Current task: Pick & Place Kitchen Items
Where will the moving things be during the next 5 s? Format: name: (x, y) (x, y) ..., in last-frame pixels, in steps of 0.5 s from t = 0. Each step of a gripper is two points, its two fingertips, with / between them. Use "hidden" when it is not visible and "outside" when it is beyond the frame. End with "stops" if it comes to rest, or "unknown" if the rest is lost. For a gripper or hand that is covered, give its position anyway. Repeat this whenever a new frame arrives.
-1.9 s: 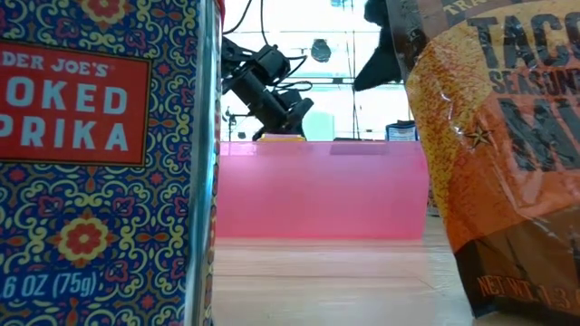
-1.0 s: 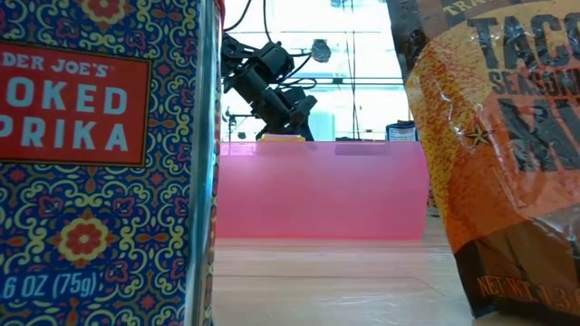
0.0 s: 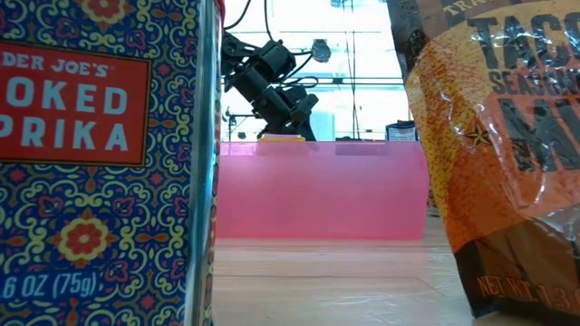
robot's right gripper: (519, 156)/(512, 152) (527, 169)/(521, 165) (527, 181)/(522, 178) (524, 178)/(519, 176) (522, 176)/(528, 173) (514, 186)/(530, 184) (510, 187)/(532, 187) (514, 199)/(536, 200) (522, 209)/(546, 210) (527, 212)/(548, 212) (508, 199)/(515, 199)

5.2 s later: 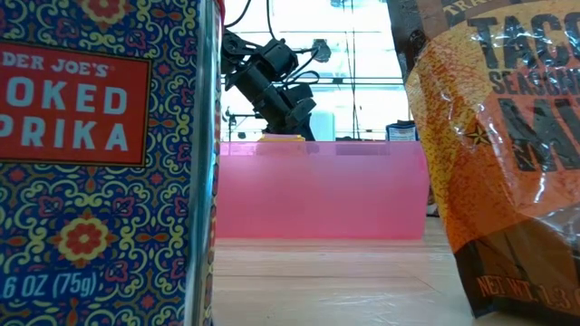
robot's left gripper: (310, 151)/(318, 149) (308, 145)/(315, 143) (298, 117)/(305, 113) (287, 103)/(293, 97) (280, 107)/(286, 102) (273, 107)/(279, 103) (275, 104)/(281, 100) stops
robot's right gripper: (500, 187)/(507, 187) (462, 157)/(466, 158) (403, 140)/(406, 141) (362, 157)/(364, 159) (328, 158)/(331, 160) (318, 152)/(327, 158) (355, 108)/(362, 115) (416, 105)/(423, 113) (432, 121)/(438, 128) (428, 121)/(435, 128) (427, 122)/(438, 130)

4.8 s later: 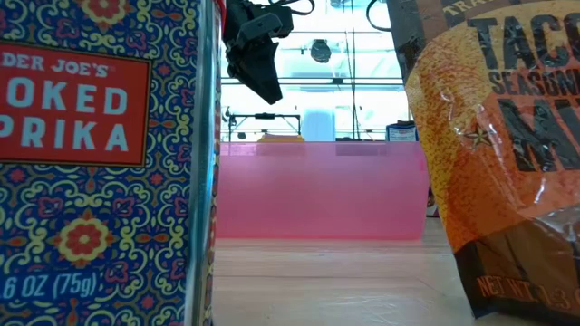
purple Raisin Bran cereal box: (442, 179) (442, 176) (437, 170) (404, 141) (360, 109) (333, 107) (330, 128) (332, 156) (339, 173) stops
robot's right gripper: (429, 121)/(439, 129) (424, 142)/(436, 149) (429, 153)/(435, 155) (406, 123)/(406, 123) (367, 70)/(368, 71) (350, 84)/(350, 85) (345, 113)/(346, 115) (345, 116)/(346, 123) (344, 127)/(347, 137) (373, 103)/(376, 117) (400, 111)/(404, 121)

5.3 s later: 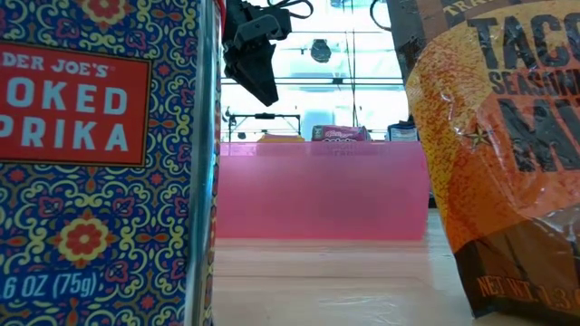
blue cereal box: (405, 168) (407, 168) (409, 168) (408, 146) (405, 114) (393, 103) (378, 103) (372, 111) (335, 155) (310, 191) (306, 198)
robot's right gripper: (401, 131)/(405, 139) (394, 133)/(398, 141) (397, 138)/(397, 138) (395, 122)/(395, 122) (402, 91)/(402, 91) (390, 61)/(390, 61) (372, 89)/(372, 89) (368, 83)/(368, 85) (368, 82)/(368, 85) (375, 97)/(375, 100) (378, 104)/(378, 106)

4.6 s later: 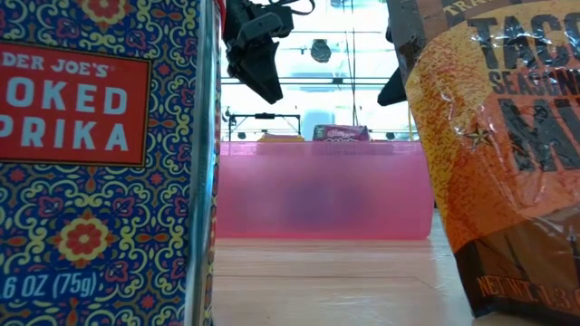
yellow Corn Pops cereal box: (281, 173) (281, 173) (281, 173) (281, 173) (285, 173) (287, 168) (287, 150) (277, 125) (279, 121) (280, 118) (271, 124)
robot's left gripper: (276, 103)/(282, 99) (272, 114)/(275, 115) (267, 136)/(269, 140) (265, 144)/(266, 149) (279, 145)/(282, 148) (282, 159)/(282, 160) (276, 126)/(276, 126) (266, 104)/(266, 104) (265, 100)/(265, 100) (266, 97)/(266, 97) (267, 95)/(269, 95)

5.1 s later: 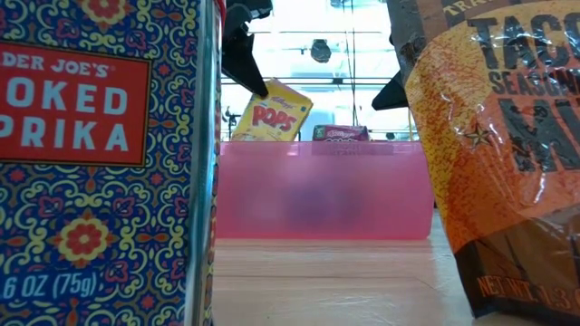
yellow Corn Pops cereal box: (268, 126) (276, 139) (276, 148) (276, 157) (275, 164) stops
robot's left gripper: (267, 95)/(269, 95) (287, 92)/(289, 90) (295, 89)/(298, 87) (270, 91)/(272, 90) (201, 106)/(205, 103) (192, 113)/(198, 110) (187, 128)/(193, 127) (187, 129)/(193, 127) (197, 126)/(202, 123) (209, 121)/(221, 112) (177, 133)/(199, 125)

